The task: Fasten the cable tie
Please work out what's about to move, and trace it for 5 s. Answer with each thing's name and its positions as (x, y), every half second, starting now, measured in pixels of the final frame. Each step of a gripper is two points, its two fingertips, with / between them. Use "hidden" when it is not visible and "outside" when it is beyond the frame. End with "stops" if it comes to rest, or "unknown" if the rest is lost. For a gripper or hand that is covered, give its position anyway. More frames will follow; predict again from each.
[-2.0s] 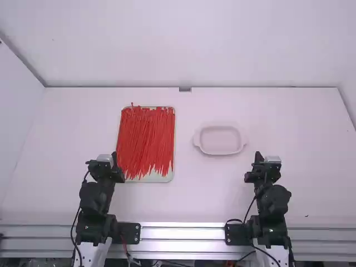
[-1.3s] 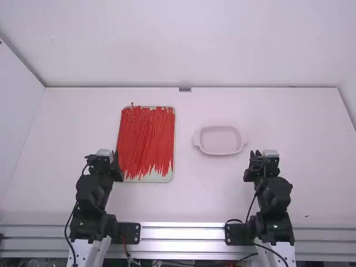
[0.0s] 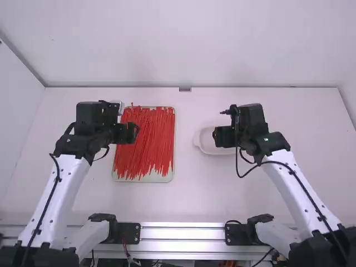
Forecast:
robot's left gripper: (119, 127)/(139, 129) (122, 126)/(144, 127) (121, 130)/(143, 130) (122, 124)/(144, 125) (122, 117)/(143, 119) (128, 103)/(148, 105) (134, 102)/(150, 105) (141, 107)/(151, 109) (143, 110)/(152, 112) (145, 115)/(152, 116) (147, 115)/(150, 116)
robot's right gripper: (214, 134)/(234, 132) (204, 132)/(226, 128) (204, 134)/(227, 129) (204, 135)/(227, 129) (196, 131)/(219, 124) (200, 132)/(222, 125) (201, 131)/(223, 125) (202, 135)/(224, 131) (200, 135)/(221, 130) stops

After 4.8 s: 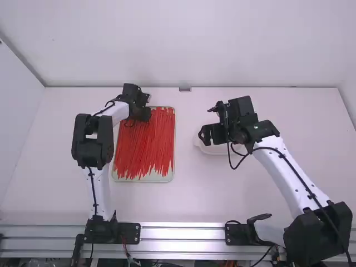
red cable tie: (139, 140) (139, 140) (139, 140) (138, 139) (137, 131) (135, 117) (134, 113) (131, 119) (126, 135) (130, 147) (153, 141)
robot's left gripper: (147, 115)/(150, 116) (146, 116)/(149, 116) (146, 117)/(148, 117) (147, 117)/(147, 117) (146, 105)/(147, 105) (144, 81)/(145, 81) (146, 70)/(147, 70) (138, 74)/(139, 75) (130, 97)/(131, 97) (134, 112)/(134, 112) (153, 102)/(154, 102)
robot's right gripper: (200, 135)/(221, 130) (200, 135)/(221, 130) (201, 134)/(222, 130) (200, 133)/(221, 128) (200, 133)/(221, 128) (200, 133)/(221, 128) (200, 133)/(221, 128) (200, 133)/(221, 128) (197, 134)/(216, 129) (185, 134)/(202, 125) (176, 132)/(193, 118)

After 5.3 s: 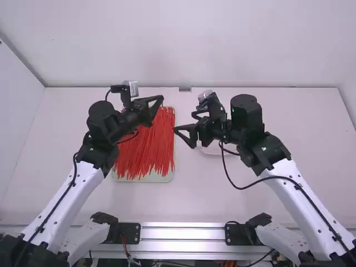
red cable tie: (166, 137) (176, 136) (177, 135) (175, 133) (180, 131) (194, 123) (195, 117) (197, 111) (190, 107) (189, 103) (185, 101)
robot's left gripper: (162, 97)/(162, 97) (172, 98)/(172, 98) (172, 96)/(172, 96) (172, 95)/(172, 95) (171, 94)/(172, 94) (156, 86)/(168, 93) (160, 84)/(168, 104) (184, 77)/(181, 102) (190, 83)/(189, 88) (189, 78)/(189, 81) (188, 77)/(188, 77)
robot's right gripper: (175, 129)/(192, 115) (167, 130)/(179, 120) (172, 126)/(174, 124) (172, 125)/(174, 124) (176, 121)/(176, 121) (191, 113)/(191, 113) (206, 111)/(206, 111) (194, 109)/(194, 109) (185, 104)/(185, 104) (186, 102)/(186, 102) (185, 115)/(187, 90)

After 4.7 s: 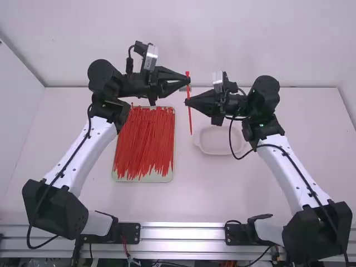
red cable tie: (189, 102) (182, 101) (173, 105) (167, 110) (170, 119) (174, 121) (176, 122) (176, 118) (175, 113) (175, 109) (176, 106)
robot's left gripper: (189, 79)/(189, 79) (181, 72)/(181, 72) (173, 74)/(173, 74) (164, 82)/(164, 82) (166, 86)/(166, 86) (171, 88)/(171, 88) stops
robot's right gripper: (186, 102)/(186, 102) (187, 115)/(190, 88) (192, 126)/(190, 96) (197, 125)/(198, 94) (188, 136)/(186, 107) (181, 144)/(179, 124) (178, 141)/(177, 133) (177, 139)/(177, 136) (177, 136)/(177, 136) (176, 121)/(176, 121) (178, 104)/(178, 104)

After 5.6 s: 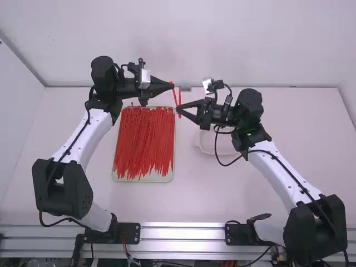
red cable tie: (177, 103) (172, 108) stops
robot's left gripper: (173, 85)/(173, 85) (173, 93)/(173, 93) stops
robot's right gripper: (177, 109)/(177, 109) (168, 119)/(168, 119) (169, 118)/(169, 118) (170, 116)/(170, 116) stops

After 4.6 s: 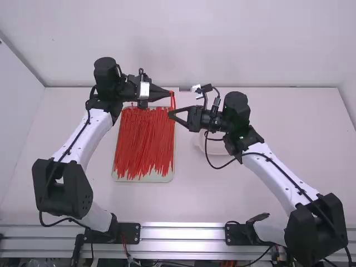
red cable tie: (173, 108) (175, 108) (176, 108) (178, 107) (180, 107) (180, 107) (181, 109) (184, 113) (186, 116) (186, 119) (186, 123)
robot's left gripper: (174, 94)/(174, 94) (177, 95)/(177, 95) (178, 97)/(178, 97) (179, 99)/(179, 99) (182, 101)/(182, 101) (183, 101)/(183, 101) (184, 106)/(184, 106) (189, 109)/(189, 109) (189, 110)/(189, 110) (188, 113)/(188, 113) (187, 127)/(187, 127)
robot's right gripper: (169, 114)/(169, 114) (170, 113)/(170, 113) (174, 110)/(174, 110) (176, 108)/(176, 108) (179, 105)/(179, 105) (181, 104)/(181, 104) (188, 99)/(191, 99) (186, 99)/(187, 99) stops

